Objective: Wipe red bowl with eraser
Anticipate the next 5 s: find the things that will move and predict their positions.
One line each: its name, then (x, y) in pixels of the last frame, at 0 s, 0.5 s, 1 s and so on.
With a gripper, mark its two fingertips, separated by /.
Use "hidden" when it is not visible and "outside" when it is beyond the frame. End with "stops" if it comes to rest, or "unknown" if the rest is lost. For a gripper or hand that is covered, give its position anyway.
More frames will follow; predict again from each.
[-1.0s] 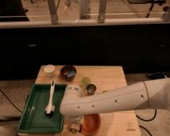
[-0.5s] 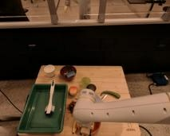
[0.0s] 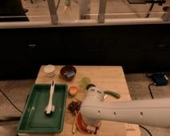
white and black eraser: (92, 129) (85, 124) (78, 125) (81, 129) (88, 129) (88, 126) (83, 123) (85, 130) (93, 129) (88, 123) (86, 123)
robot's right gripper: (91, 124)/(89, 124) (87, 117)/(85, 116) (76, 121)/(74, 120) (77, 126)/(75, 125) (89, 127)/(87, 126) (89, 119)/(87, 118) (82, 119)/(80, 118) (82, 127)/(80, 127) (93, 124)/(91, 124) (89, 118)/(87, 117) (85, 119)/(83, 118)

